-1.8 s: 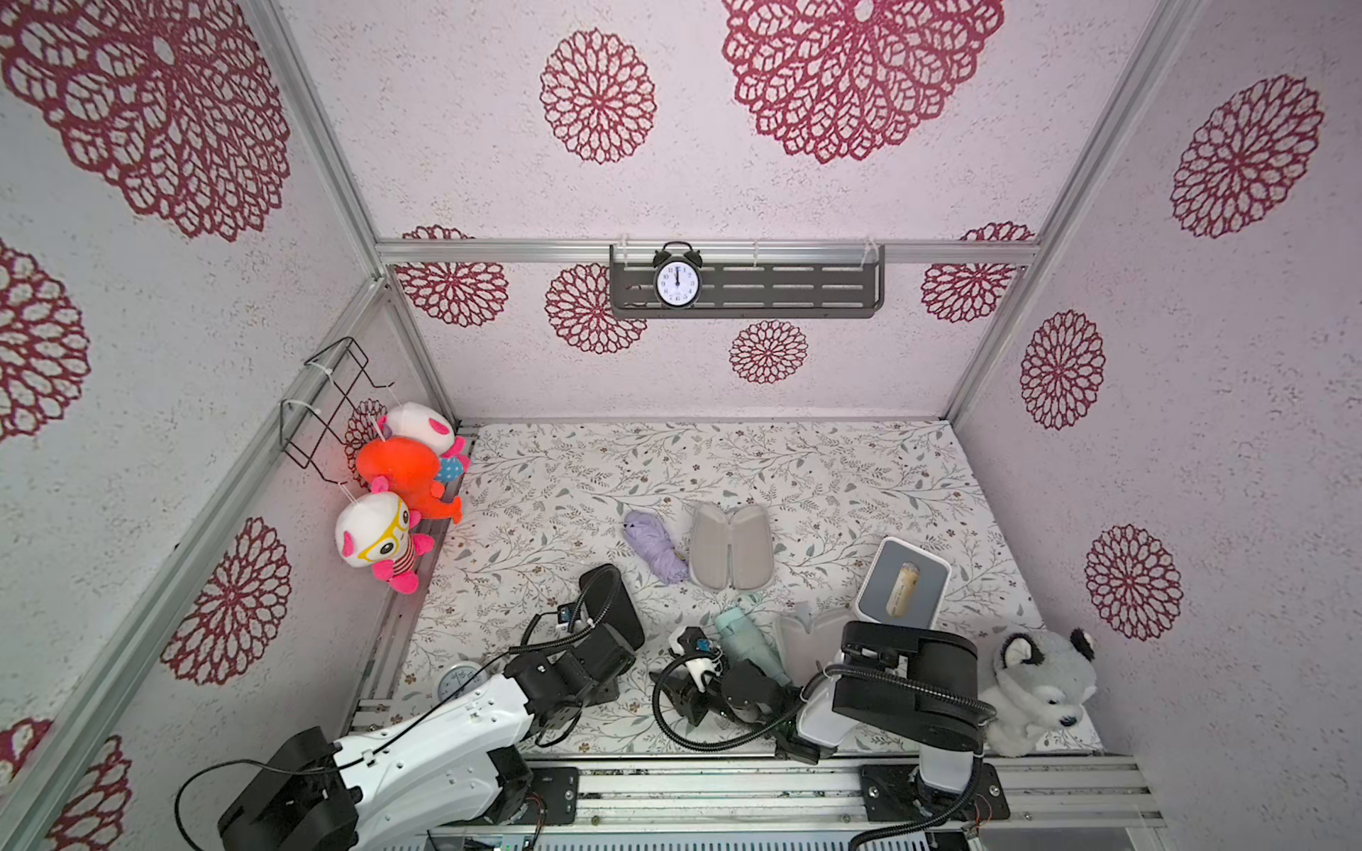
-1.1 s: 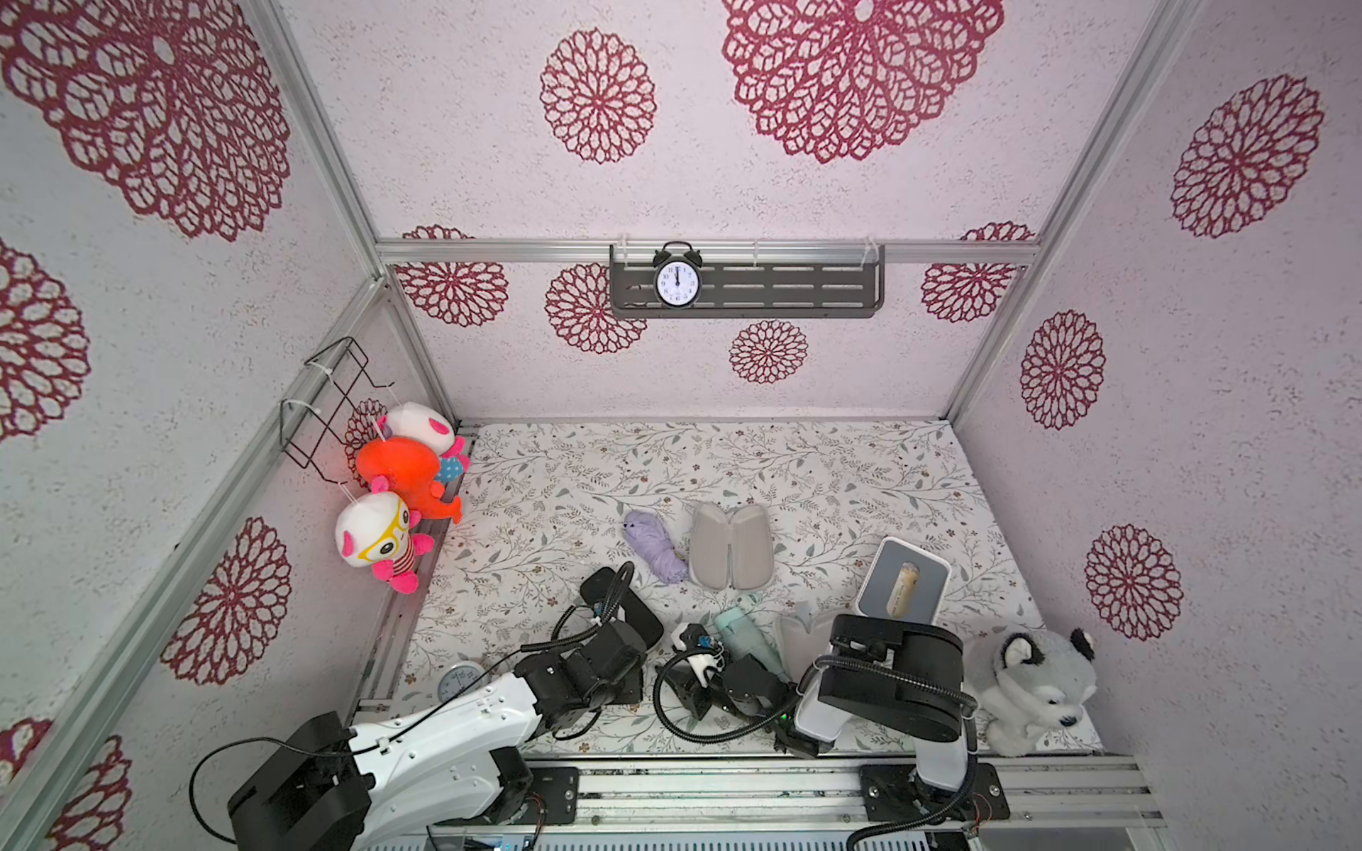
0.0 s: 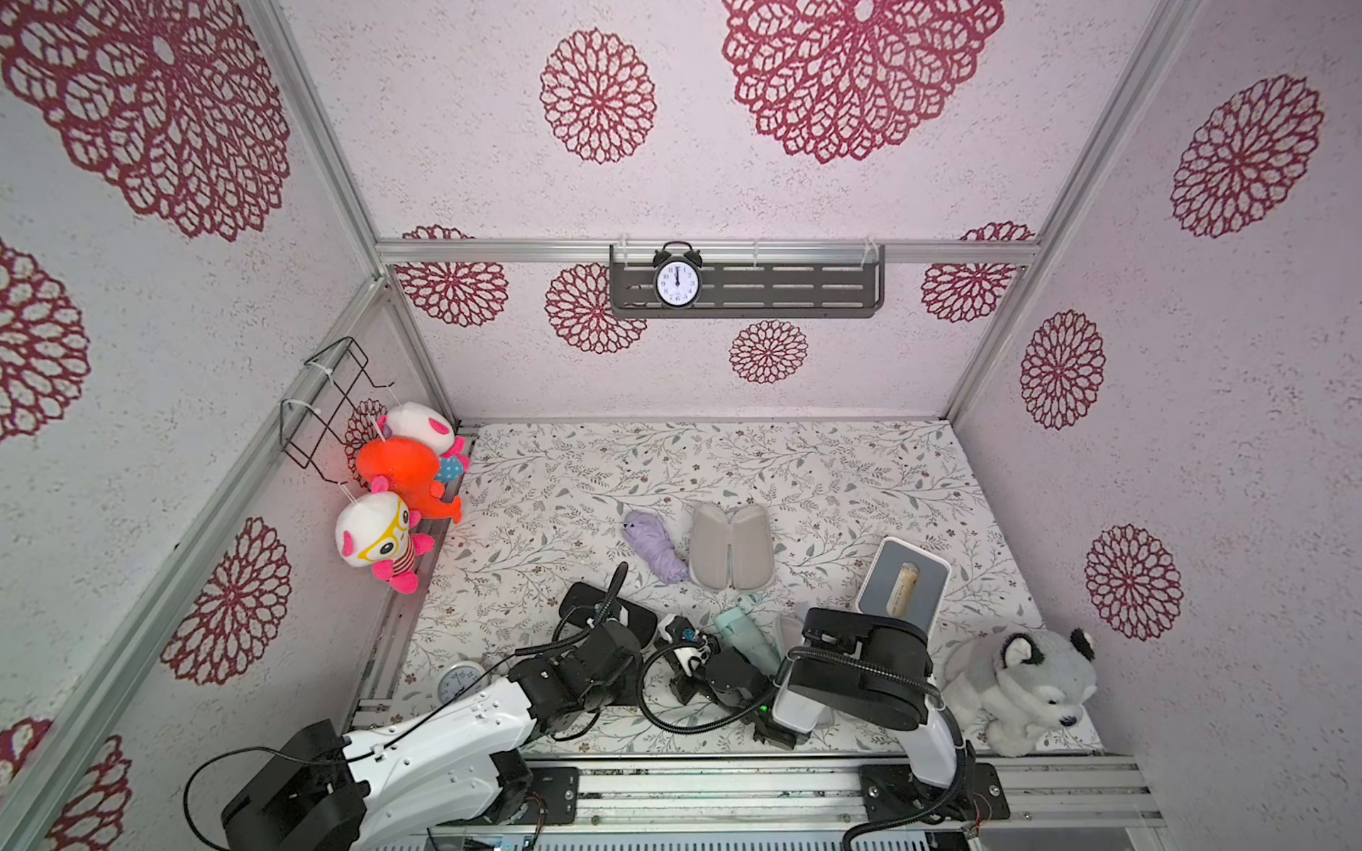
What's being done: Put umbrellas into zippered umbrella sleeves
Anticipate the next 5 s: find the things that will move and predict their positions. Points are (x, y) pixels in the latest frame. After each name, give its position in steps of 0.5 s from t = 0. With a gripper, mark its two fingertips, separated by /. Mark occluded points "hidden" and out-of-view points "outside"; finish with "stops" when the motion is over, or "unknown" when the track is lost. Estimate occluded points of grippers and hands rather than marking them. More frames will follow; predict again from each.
robot's left gripper: (637, 677)/(640, 677) (619, 673)/(645, 672) (576, 628)/(621, 619) (605, 602)/(639, 596) stops

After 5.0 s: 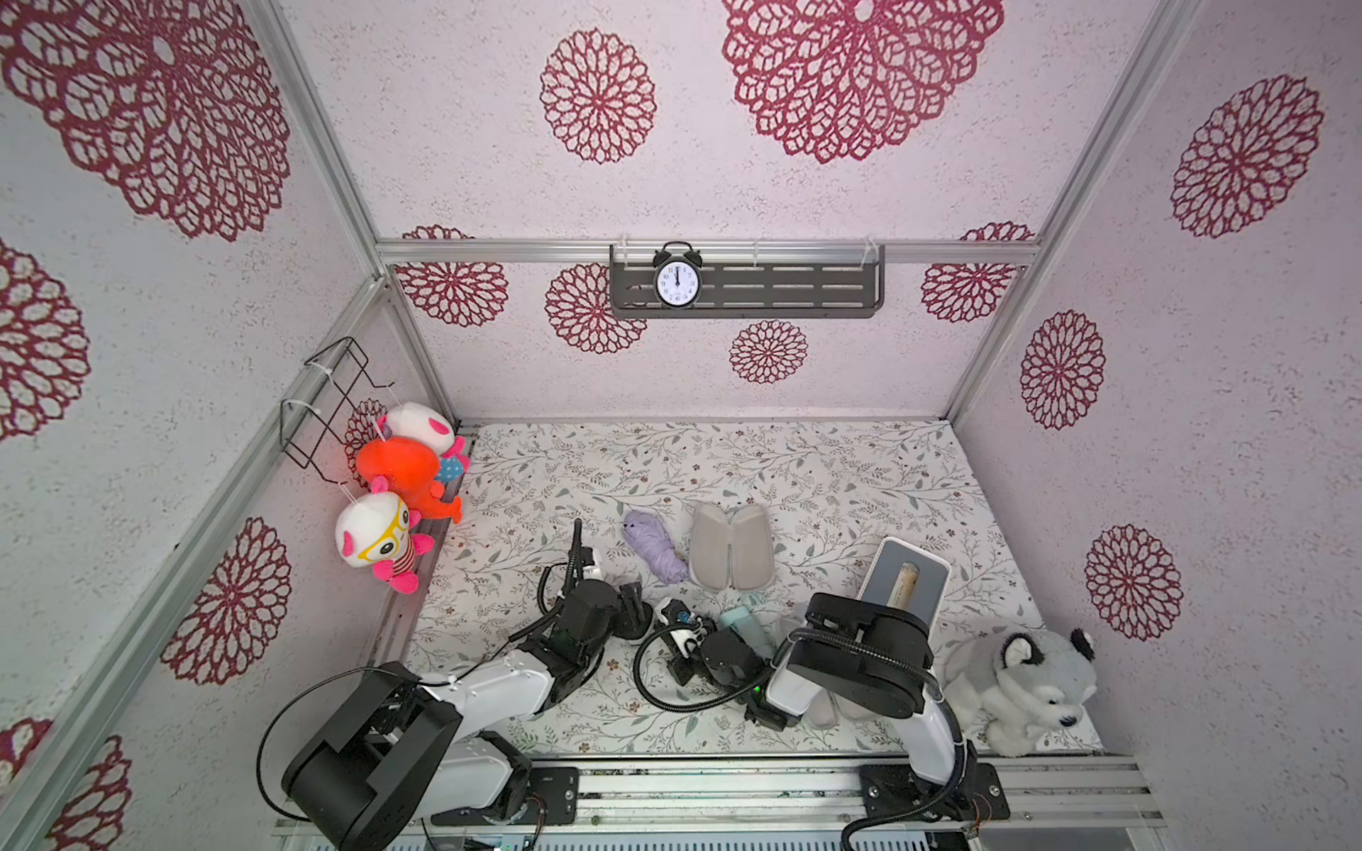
robot's left gripper: (610, 597)/(641, 590) (610, 597)/(641, 590) (607, 599)/(636, 591) (608, 598)/(635, 590) (611, 597)/(635, 588) (612, 596)/(633, 588) (613, 595)/(633, 588) (598, 603)/(633, 591) (614, 570)/(658, 563) (706, 615)/(760, 621) (717, 637)/(766, 643)
robot's right gripper: (656, 625)/(660, 622) (657, 624)/(658, 623) (655, 629)/(656, 627) (652, 639)/(653, 638) (640, 656)/(641, 655) (625, 655)/(626, 653) (619, 656)/(620, 655) (645, 672)/(660, 650) (685, 620)/(734, 585) (767, 611)/(822, 600) (793, 620)/(848, 611)

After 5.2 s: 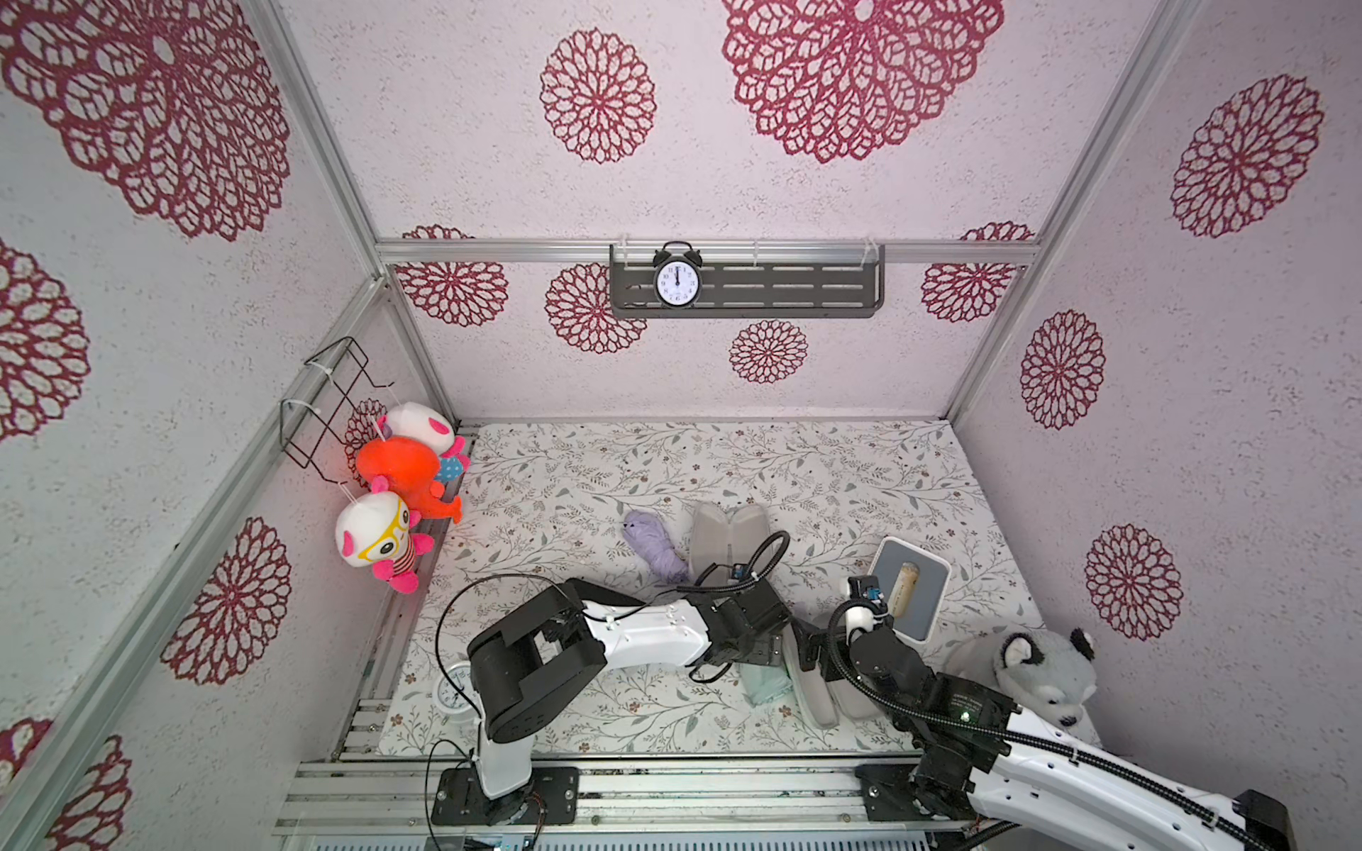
mint green zippered sleeve: (830, 668) (826, 670) (824, 670) (823, 670) (821, 670) (820, 670) (825, 668) (810, 672) (793, 672) stops
mint green folded umbrella: (760, 660) (744, 669) (717, 683) (713, 684) (712, 684) (744, 678) (799, 675) (781, 682) (766, 681) stops
robot's left gripper: (726, 639)/(774, 644) (722, 652)/(753, 655) (684, 663)/(728, 668) (697, 660)/(724, 663) (689, 661)/(714, 664) (740, 635)/(767, 640) (787, 635)/(813, 636) (762, 650)/(787, 649) (735, 635)/(776, 637) (757, 589)/(774, 594) (781, 609)/(784, 610)
robot's right gripper: (794, 621)/(849, 612) (792, 627)/(846, 618) (782, 646)/(830, 635) (765, 666)/(809, 654) (723, 642)/(765, 629) (789, 603)/(841, 602) (817, 617)/(869, 622) (812, 632)/(862, 636) (788, 648)/(826, 647) (792, 639)/(827, 638) (810, 635)/(843, 637)

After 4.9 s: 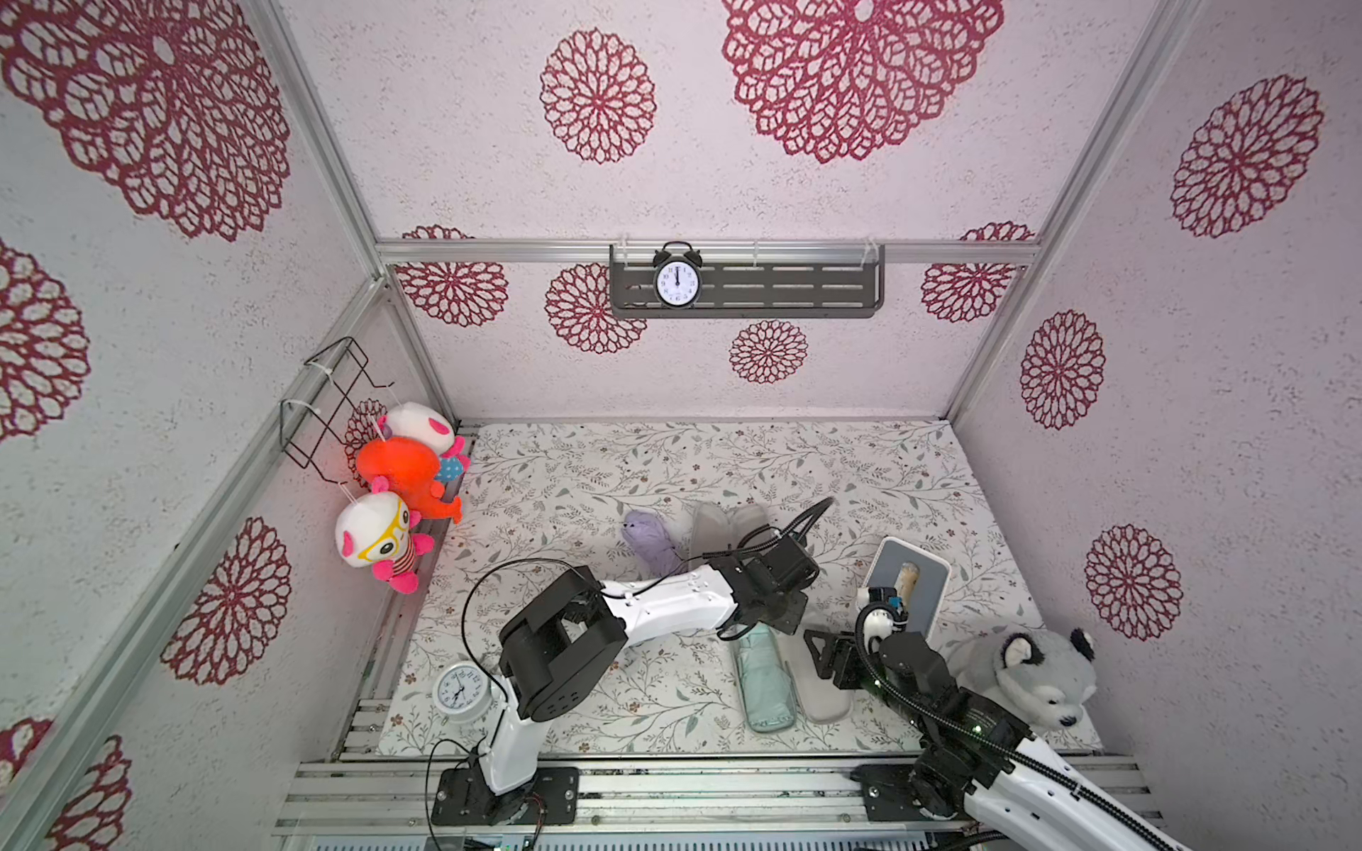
mint green zippered sleeve: (790, 672) (790, 672) (790, 672) (790, 672) (784, 672) (775, 673) (765, 679) (757, 681) stops
robot's left gripper: (782, 603)/(788, 606) (776, 626)/(778, 627) (778, 627)/(780, 628) (744, 634)/(750, 635) (716, 657)/(722, 658) (723, 654)/(728, 655) (720, 659)/(725, 660) (692, 656)/(723, 657) (718, 662)/(741, 662) (719, 662)/(736, 661) (716, 665)/(727, 664)
robot's right gripper: (806, 636)/(840, 637) (818, 636)/(852, 640) (838, 636)/(862, 641) (844, 640)/(855, 642) (816, 633)/(826, 634) (791, 644)/(800, 643) (764, 649)/(775, 647) (757, 657)/(774, 655) (747, 661)/(770, 657) (757, 658)/(788, 656) (739, 666)/(763, 663)

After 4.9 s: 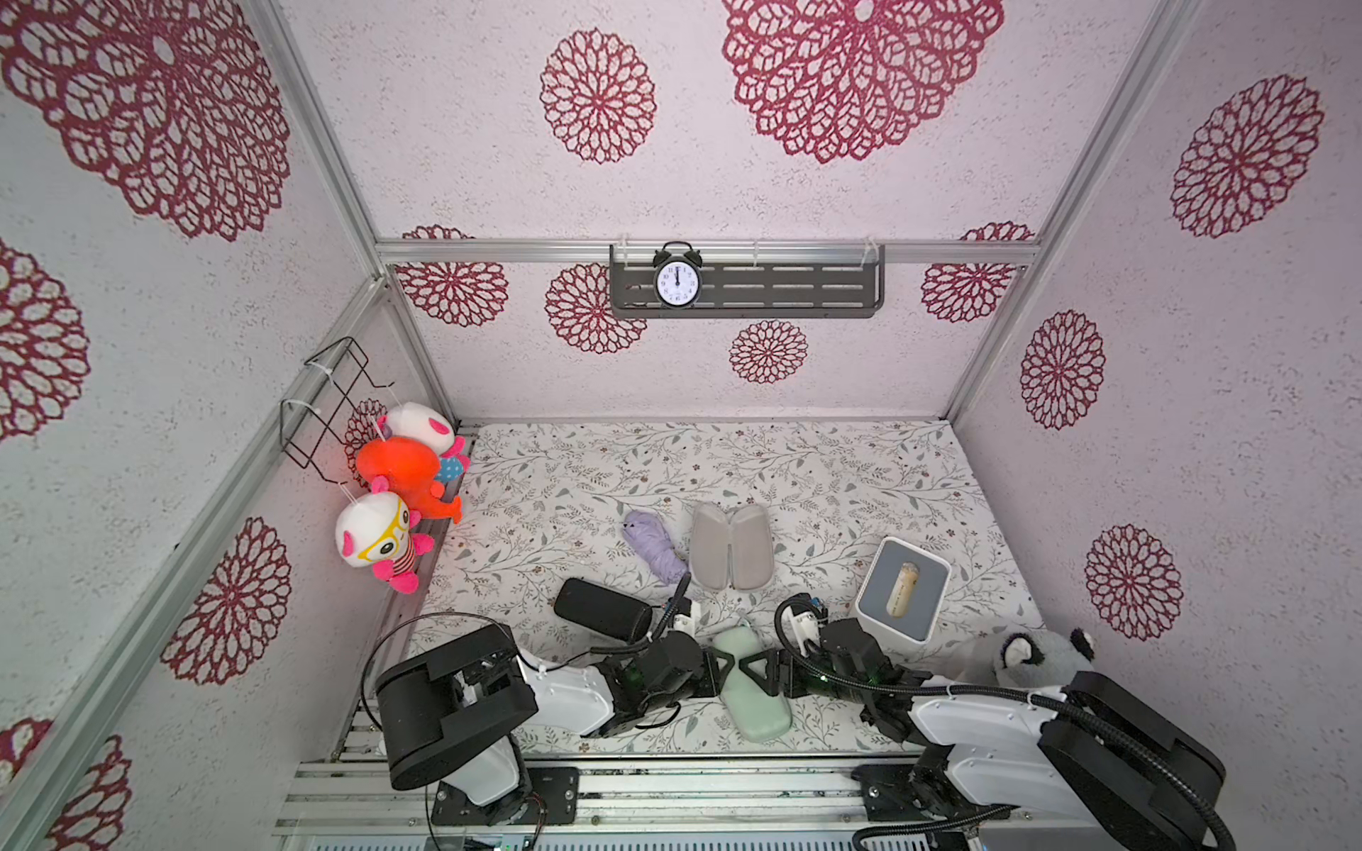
mint green zippered sleeve: (749, 683) (751, 679) (747, 672) (744, 668) (749, 677) (749, 684) (745, 678) (738, 677) (728, 670) (721, 668) (710, 664)
robot's left gripper: (717, 665)/(728, 663) (721, 667)/(730, 665) (717, 659)/(729, 656) (714, 653)/(740, 648) (710, 662)/(744, 656) (706, 664)/(745, 660) (705, 655)/(742, 652) (715, 642)/(751, 647) (716, 625)/(736, 627) (714, 622)/(731, 624) (709, 624)/(723, 627)
robot's right gripper: (741, 666)/(766, 663) (738, 661)/(756, 659) (736, 649)/(747, 649) (735, 643)/(744, 643) (741, 656)/(749, 655) (734, 660)/(741, 659) (734, 654)/(740, 653) (728, 651)/(732, 650) (720, 647)/(724, 646) (715, 651)/(731, 646) (741, 622)/(761, 596)

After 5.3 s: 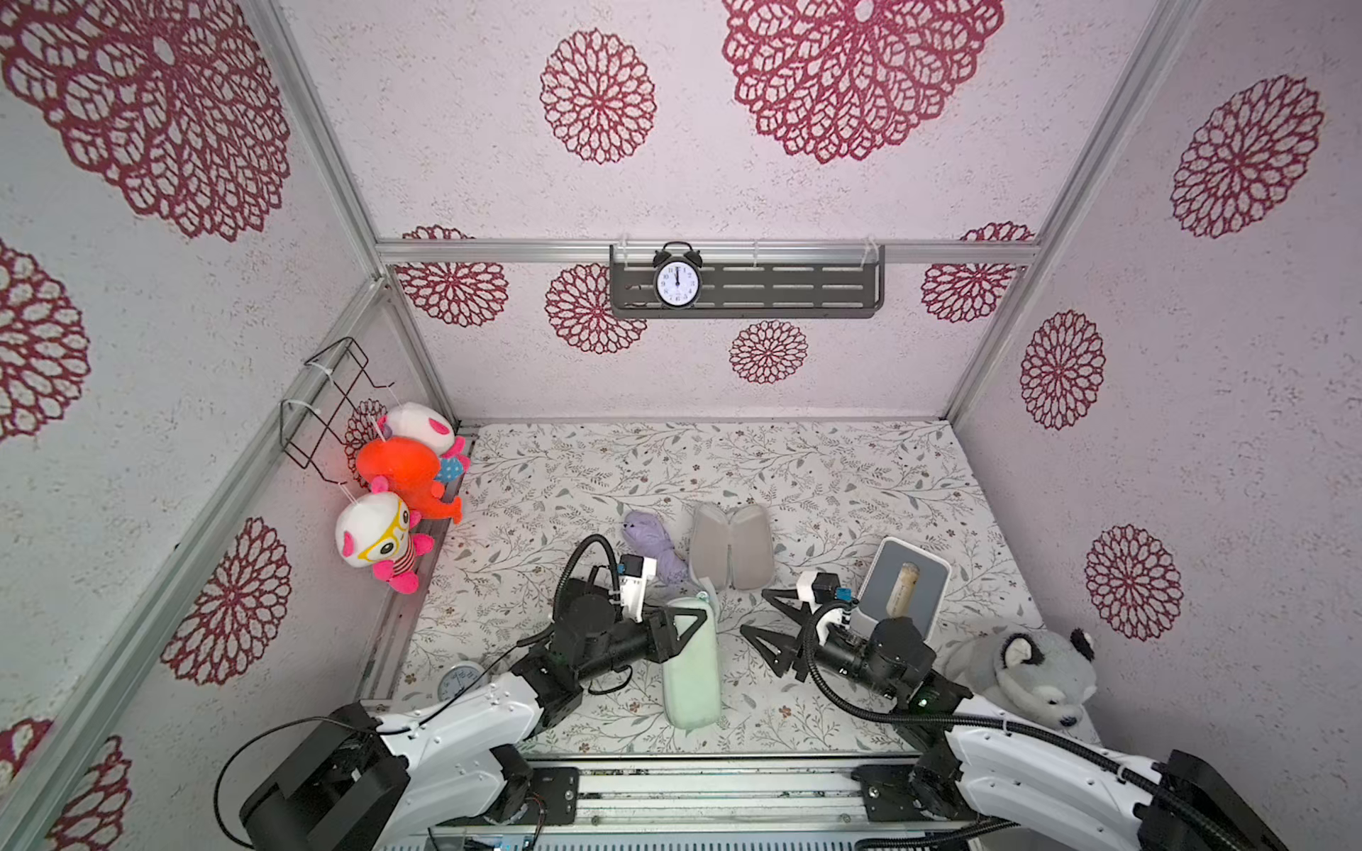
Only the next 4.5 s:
mint green zippered sleeve: (692, 662) (689, 651) (689, 651) (693, 646) (694, 645) (695, 645) (695, 645) (692, 647) (690, 639) (688, 628)
robot's left gripper: (693, 614)/(705, 615) (700, 605)/(709, 607) (703, 606)/(711, 607) (708, 598)/(715, 600) (708, 598)/(715, 600) (708, 596)/(715, 598) (709, 595)/(716, 595) (706, 603)/(715, 602) (702, 594)/(713, 594) (701, 580)/(711, 582)
robot's right gripper: (741, 627)/(762, 593) (721, 638)/(732, 603) (720, 642)/(724, 618) (723, 642)/(726, 621) (722, 628)/(723, 622) (722, 631)/(722, 629) (717, 661)/(717, 659) (716, 677)/(717, 674) (717, 665)/(717, 663) (717, 645)/(717, 643)

